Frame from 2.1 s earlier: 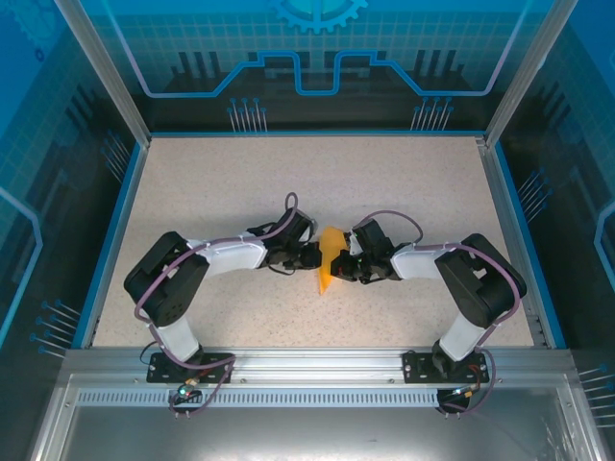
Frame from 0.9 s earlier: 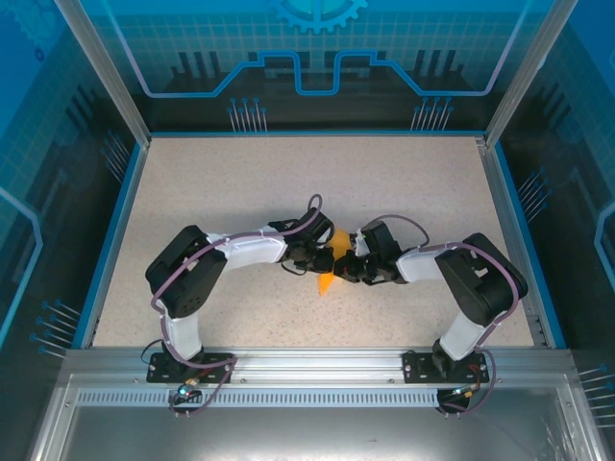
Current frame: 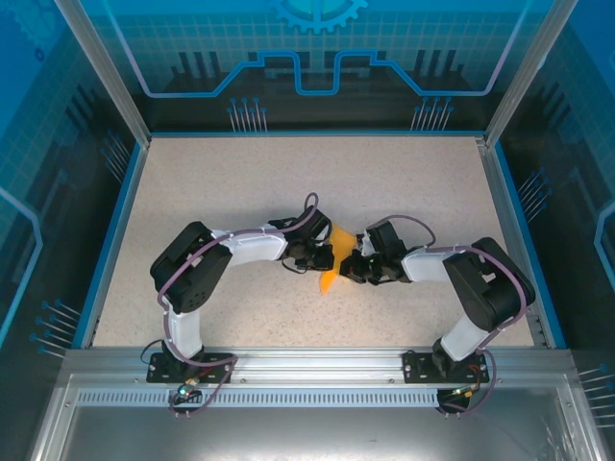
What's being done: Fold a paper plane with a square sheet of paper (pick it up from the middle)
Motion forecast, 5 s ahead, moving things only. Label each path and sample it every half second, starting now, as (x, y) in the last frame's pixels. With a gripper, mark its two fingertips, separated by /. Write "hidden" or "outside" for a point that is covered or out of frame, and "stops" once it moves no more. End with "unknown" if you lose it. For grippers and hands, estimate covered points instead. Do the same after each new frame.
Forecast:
robot's left gripper: (326, 266)/(329, 266) (327, 265)/(330, 265) (327, 265)/(330, 265) (328, 263)/(331, 263) (331, 259)/(334, 259) (332, 260)/(335, 260) (331, 262)/(334, 262) (332, 262)/(335, 262) (336, 257)/(340, 257) (338, 259)/(342, 259) (341, 259)/(344, 259)

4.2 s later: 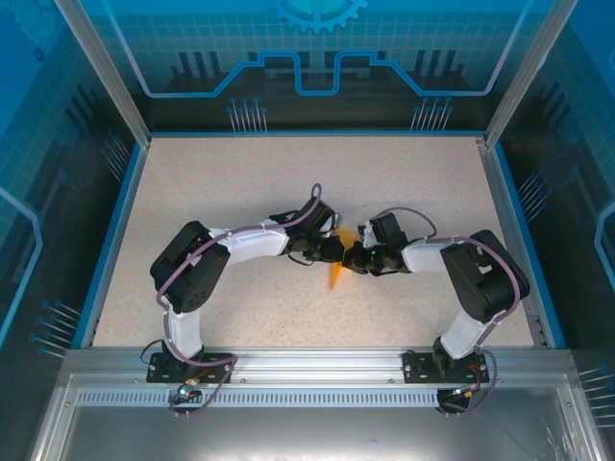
robot's left gripper: (337, 257)/(341, 257) (339, 259)/(343, 259) (337, 262)/(341, 263) (334, 262)/(342, 263) (320, 267)/(335, 268) (320, 278)/(331, 277) (329, 275)/(330, 274) (335, 276)/(335, 276) (333, 276)/(334, 276) (337, 273)/(337, 273) (338, 274)/(339, 274)

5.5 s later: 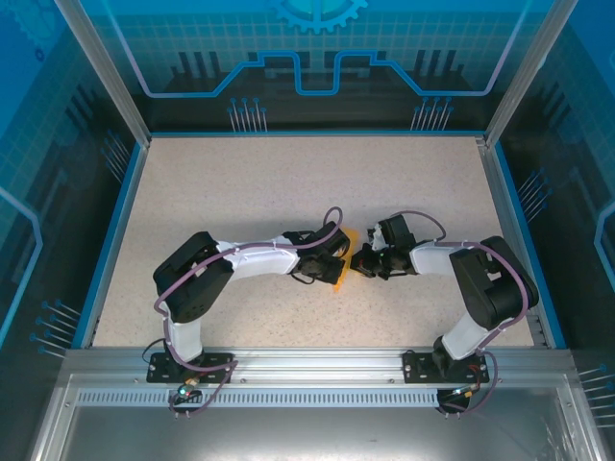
robot's left gripper: (332, 274)/(332, 274) (336, 271)/(337, 272) (338, 272)/(339, 273) (341, 272)/(343, 274) (341, 273)/(347, 276) (338, 268)/(347, 272) (339, 259)/(349, 261) (342, 262)/(346, 262) stops

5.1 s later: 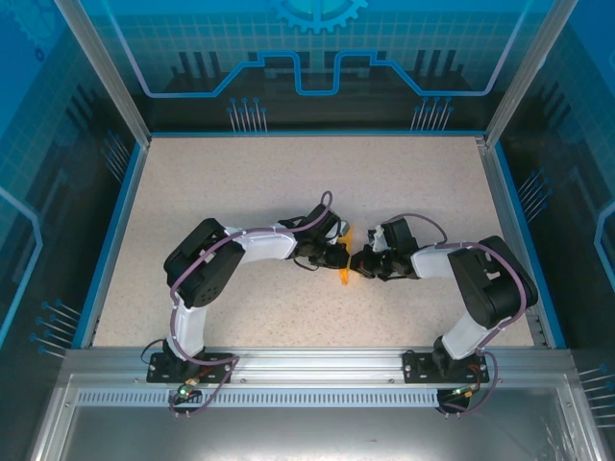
robot's left gripper: (343, 264)/(345, 264) (345, 266)/(345, 266) (346, 266)/(346, 266) (346, 266)/(346, 266) (346, 267)/(347, 267) (346, 267)/(346, 267) (346, 267)/(347, 267) (345, 266)/(348, 267) (341, 271)/(351, 272) (339, 277)/(349, 278) (341, 278)/(344, 279)
robot's right gripper: (349, 267)/(349, 267) (349, 267)/(349, 267) (354, 261)/(354, 261) (351, 237)/(353, 238) (349, 241)/(354, 243) (349, 240)/(350, 240) (346, 250)/(347, 250) stops

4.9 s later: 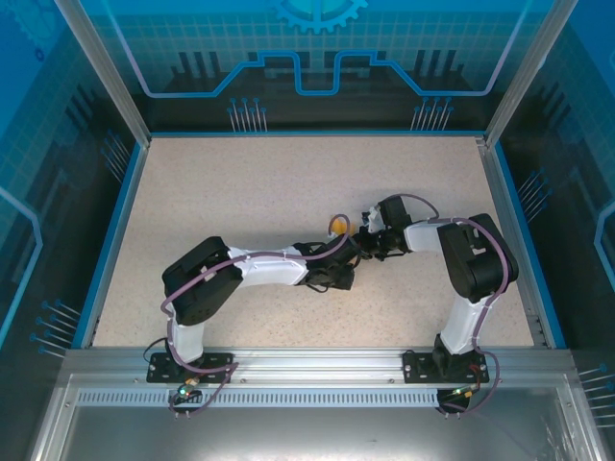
robot's left gripper: (342, 278)/(346, 279) (339, 280)/(341, 280) (339, 281)/(346, 283) (345, 264)/(345, 264) (346, 274)/(346, 274) (347, 276)/(347, 276) (346, 284)/(346, 284) (344, 291)/(344, 291) (342, 264)/(342, 264) (342, 254)/(342, 254) (339, 254)/(339, 254)

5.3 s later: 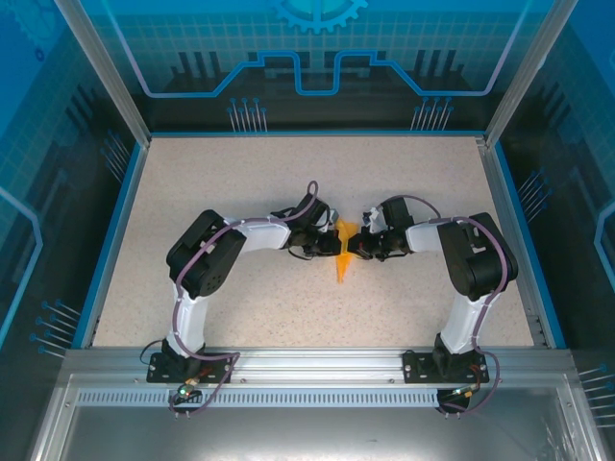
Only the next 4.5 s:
robot's left gripper: (338, 252)/(338, 252) (337, 240)/(337, 240) (339, 237)/(339, 237) (343, 234)/(343, 234) (337, 224)/(339, 223) (334, 246)/(335, 246) (334, 259)/(334, 259) (335, 262)/(335, 262) (338, 270)/(338, 270) (339, 274)/(339, 274)

